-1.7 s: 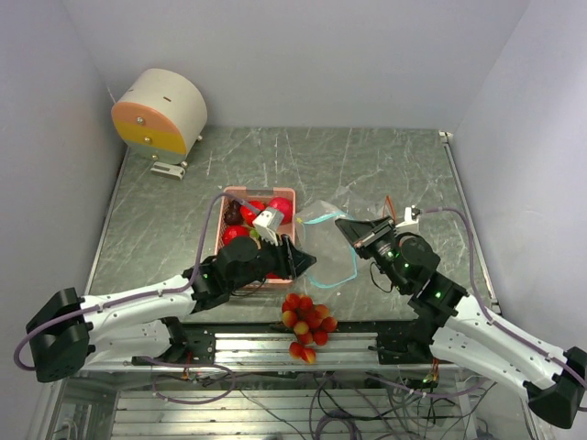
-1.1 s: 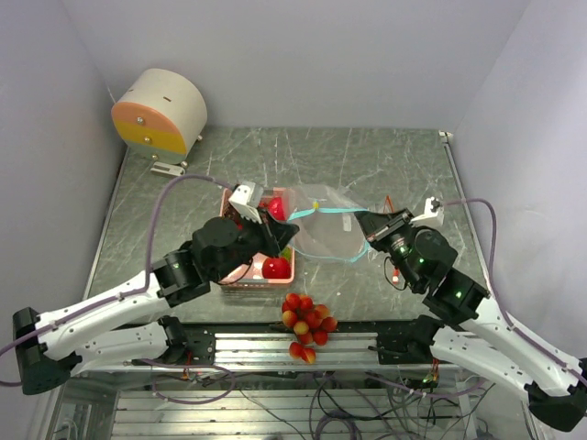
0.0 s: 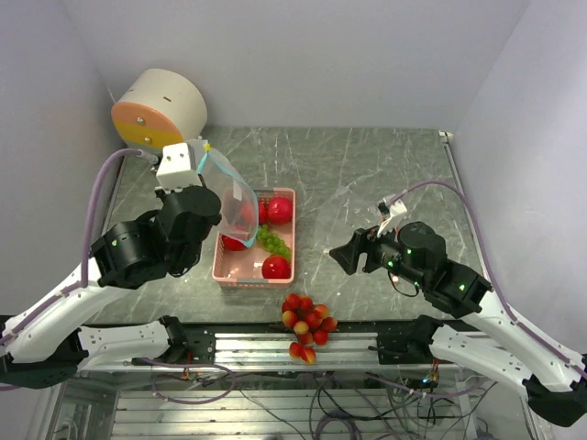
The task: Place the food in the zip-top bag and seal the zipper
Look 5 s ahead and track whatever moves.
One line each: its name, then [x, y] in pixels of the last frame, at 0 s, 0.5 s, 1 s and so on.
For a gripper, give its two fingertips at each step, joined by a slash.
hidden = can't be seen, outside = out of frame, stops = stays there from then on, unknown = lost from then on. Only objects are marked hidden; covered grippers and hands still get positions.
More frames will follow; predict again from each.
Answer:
clear bag with blue zipper: [225, 189] [224, 205] [223, 218] [222, 218] [222, 218] [218, 205] [215, 191] [253, 203] [264, 210] [271, 215] [264, 216]
bunch of red-yellow lychees: [307, 325] [307, 325] [307, 325] [307, 325] [307, 325] [309, 320] [310, 314] [334, 284] [343, 283] [346, 282] [351, 289]
robot's left gripper: [204, 189]/[204, 189] [224, 224]/[224, 224] [225, 222]/[225, 222] [221, 221]/[221, 221] [219, 222]/[219, 222] [216, 222]/[216, 222] [201, 196]/[201, 196] [237, 201]/[237, 201] [249, 208]/[249, 208] [253, 210]/[253, 210] [247, 212]/[247, 212]
robot's right gripper: [331, 251]/[352, 242] [327, 271]/[346, 262] [315, 320]/[333, 308] [296, 325]/[322, 304] [302, 311]/[326, 295] [303, 317]/[311, 309] [306, 298]/[315, 291] [334, 267]/[346, 264] [334, 272]/[357, 266] [329, 255]/[347, 250] [332, 273]/[347, 269]

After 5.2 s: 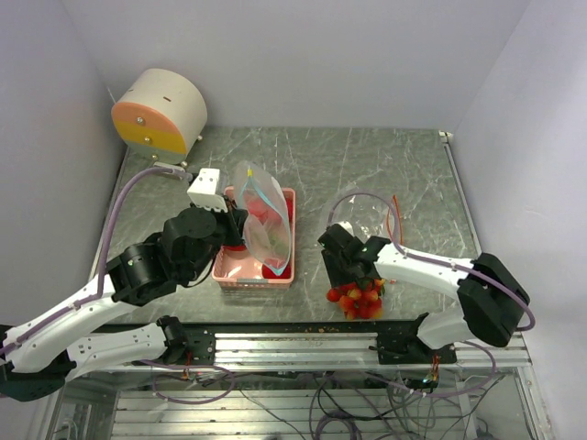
clear bag with blue zipper: [262, 216] [260, 218] [258, 219] [279, 219] [302, 219] [308, 220] [333, 202] [349, 233] [354, 236] [343, 243] [340, 242]
bunch of red-yellow lychees: [357, 295] [352, 288] [348, 281] [355, 267] [361, 254] [351, 260] [359, 248] [369, 251] [365, 254] [335, 261] [331, 262]
robot's left gripper: [246, 212]/[246, 212] [244, 212]/[244, 212] [243, 213]/[243, 213] [253, 217]/[253, 217] [292, 211]/[292, 211] [312, 217]/[312, 217] [344, 206]/[344, 206] [347, 237]/[347, 237] [341, 234]/[341, 234] [338, 234]/[338, 234] [329, 229]/[329, 229]
robot's right gripper: [335, 281]/[351, 276] [339, 274]/[350, 271] [328, 239]/[339, 236] [329, 240]/[339, 236] [333, 215]/[340, 206] [320, 223]/[324, 210] [339, 198]/[345, 187] [355, 195]/[366, 190] [352, 212]/[364, 210] [336, 211]/[365, 201] [352, 225]/[380, 224]

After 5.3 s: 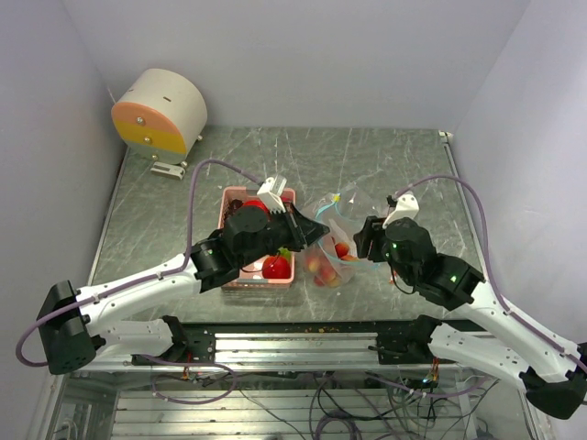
clear bag with blue zipper: [339, 240] [331, 223] [256, 213] [204, 236] [204, 251] [206, 253] [227, 255] [252, 251] stops
bunch of red-yellow lychees: [330, 262] [334, 234] [258, 226] [198, 253] [196, 266] [198, 262] [219, 268] [247, 257] stops
pink plastic basket: [256, 238] [256, 238] [256, 238] [256, 238] [256, 238] [261, 237] [300, 240] [310, 240] stops
green grape bunch: [272, 242] [272, 242] [272, 242] [272, 242] [272, 242] [273, 241] [309, 243] [319, 244] [320, 244] [319, 243] [318, 238]
dark plum: [232, 217] hidden hidden hidden [232, 217] [234, 219] [279, 245] [291, 249] stops
dark plum: [235, 206] [235, 206] hidden hidden [235, 206] [237, 207] [271, 212] [281, 212] stops
red apple with yellow patch: [254, 213] hidden hidden [254, 213] [254, 213] [256, 213] [291, 217] [300, 217] stops
round red fruit: [280, 210] hidden hidden hidden [280, 210] [282, 209] [316, 211] [326, 211] stops
round red fruit: hidden hidden [236, 237] [236, 237] [236, 237] [240, 238] [291, 266] [303, 271] stops
round red fruit: [276, 268] [276, 268] [276, 268] [276, 268] [276, 268] [280, 266] [321, 269] [332, 269] stops
clear bag with orange zipper: [360, 229] [360, 229] [360, 229] [360, 229] [360, 229] [360, 229] [381, 226] [388, 225] stops
robot's left gripper: [327, 229]/[327, 229] [316, 215]/[316, 215] [225, 192]/[225, 192] [179, 222]/[179, 222] [179, 229]/[179, 229] [186, 230]/[186, 230] [211, 231]/[211, 231] [241, 223]/[241, 223] [241, 229]/[241, 229] stops
robot's right gripper: [357, 235]/[372, 234] [371, 206]/[373, 206] [264, 194]/[265, 193] [221, 235]/[236, 223] [276, 219]/[298, 215] [294, 246]/[298, 245] [338, 248]/[340, 248] [336, 236]/[357, 235] [304, 235]/[325, 230] [301, 243]/[321, 237] [312, 241]/[315, 240]

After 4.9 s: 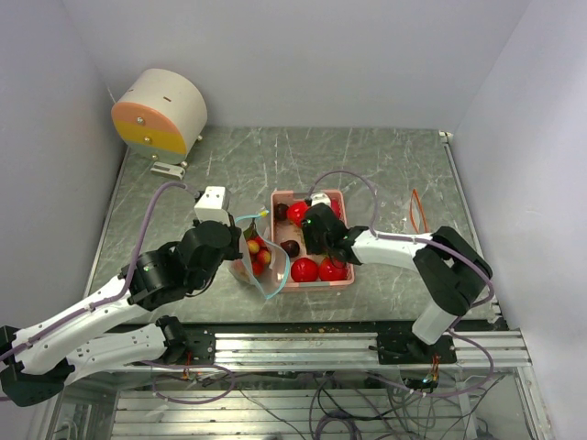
clear bag with blue zipper: [256, 253] [257, 252] [260, 253] [257, 249] [254, 246] [246, 248] [230, 255] [243, 259] [247, 260] stops
bunch of red-yellow lychees: [250, 257] [250, 258] [252, 258] [250, 258] [246, 255] [241, 258] [217, 267] [233, 266] [236, 268] stops
green grape bunch: [318, 242] [318, 223] [285, 238] [272, 241] [249, 256] [242, 257] [219, 270] [232, 272] [236, 273] [238, 273] [241, 274]
dark plum: [290, 248] [290, 248] [290, 248] hidden hidden [290, 248] [290, 248] [290, 248] [292, 243] [284, 243] [263, 260]
robot's left gripper: [239, 229]/[239, 229] [241, 231]/[241, 231] [248, 231]/[248, 231] [245, 230]/[245, 230] [241, 230]/[241, 230] [221, 226]/[221, 226] [212, 226]/[212, 226] [229, 232]/[229, 232] [230, 234]/[230, 234] [233, 235]/[233, 235] [236, 236]/[236, 236]
robot's right gripper: [307, 243]/[317, 240] [317, 222]/[319, 222] [290, 240]/[291, 239] [269, 253]/[269, 252] [245, 257]/[267, 237] [291, 222]/[322, 212] [289, 247]/[317, 239] [282, 255]/[305, 247] [288, 248]/[301, 243] [277, 250]/[285, 239] [261, 267]/[270, 257]

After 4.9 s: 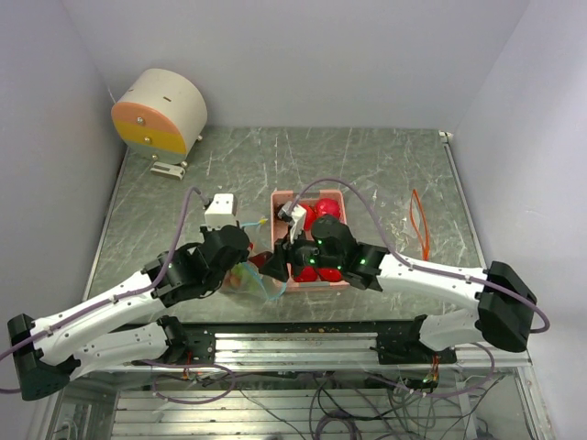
clear bag with blue zipper: [250, 262] [244, 259] [241, 258] [239, 258] [239, 258] [237, 259] [237, 259] [238, 259] [238, 259] [242, 259] [244, 258]
bunch of red-yellow lychees: [238, 269] [233, 269] [229, 268] [227, 268] [227, 268] [225, 268] [225, 268] [225, 268] [225, 268] [229, 268] [231, 268]
dark plum: [263, 260] [258, 257] [254, 258] [250, 258] [250, 259] [249, 261] [249, 261] [249, 261] [249, 261] [252, 261] [254, 262]
dark plum: [282, 212] [282, 212] [282, 212] [282, 212] [285, 211] [285, 211] [285, 211] [285, 210] [293, 208] [275, 236] [260, 258]
red apple with yellow patch: [303, 216] [303, 216] [303, 218] [303, 218] [301, 223] [294, 232] [293, 233] [290, 242] stops
robot's left gripper: [237, 236]/[237, 236] [233, 236]/[233, 236] [225, 237]/[225, 237] [218, 238]/[218, 238] [216, 238]/[216, 238] [215, 239]/[215, 239] [215, 239]/[215, 239] [216, 239]/[216, 239] [216, 239]/[216, 239] [222, 236]/[222, 236] [234, 233]/[234, 233]
robot's right gripper: [260, 269]/[269, 259] [258, 261]/[282, 243] [285, 202]/[315, 195] [288, 204]/[315, 200] [286, 212]/[308, 208] [287, 203]/[310, 199] [281, 211]/[304, 208] [280, 212]/[297, 210] [289, 209]/[304, 207] [275, 226]/[286, 218] [254, 261]/[264, 250]

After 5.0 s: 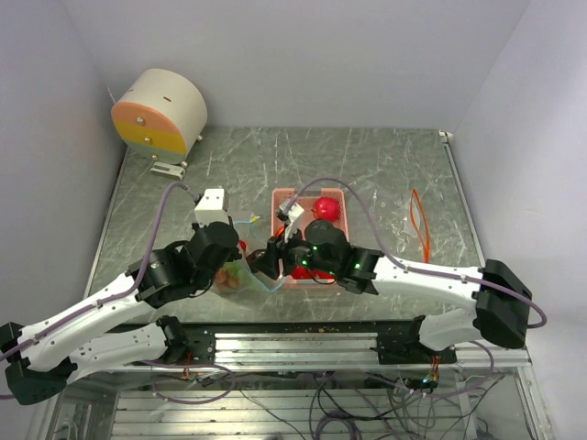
clear bag with blue zipper: [244, 258] [240, 258] [240, 258] [240, 258] [244, 258] [242, 259] [244, 259] [248, 253] [252, 259] [254, 266] [256, 274]
bunch of red-yellow lychees: [231, 268] [228, 268] [227, 268] [227, 268] [227, 268] [228, 269] [228, 269] [237, 254] [242, 259] [243, 271] [244, 283]
green grape bunch: [237, 274] [236, 274] [236, 274] [236, 274] [236, 274] [237, 274] [239, 275] [240, 265] [245, 270] [251, 278] [258, 286]
dark plum: [254, 262] [253, 259] [254, 258] [254, 258] [254, 258] [255, 257] [255, 258] [259, 262] [264, 269] [266, 271] [269, 273]
dark plum: [259, 259] [258, 263] [260, 267] [260, 267] [260, 267] [261, 267] [262, 268] [267, 277] [267, 286] [259, 290] [252, 295]
robot's left gripper: [233, 233]/[233, 233] [231, 232]/[232, 232] [228, 235]/[230, 235] [228, 236]/[230, 236] [229, 236]/[231, 236] [231, 237]/[233, 237] [218, 237]/[242, 238] [182, 222]/[214, 230] [229, 228]/[252, 250] [240, 237]/[256, 264] [247, 238]/[263, 265]
robot's right gripper: [252, 263]/[263, 252] [247, 258]/[272, 239] [248, 227]/[276, 218] [233, 220]/[258, 216] [244, 214]/[257, 214] [232, 213]/[247, 214] [243, 212]/[245, 211] [244, 213]/[245, 212] [248, 237]/[247, 236] [251, 242]/[250, 240] [257, 251]/[256, 250]

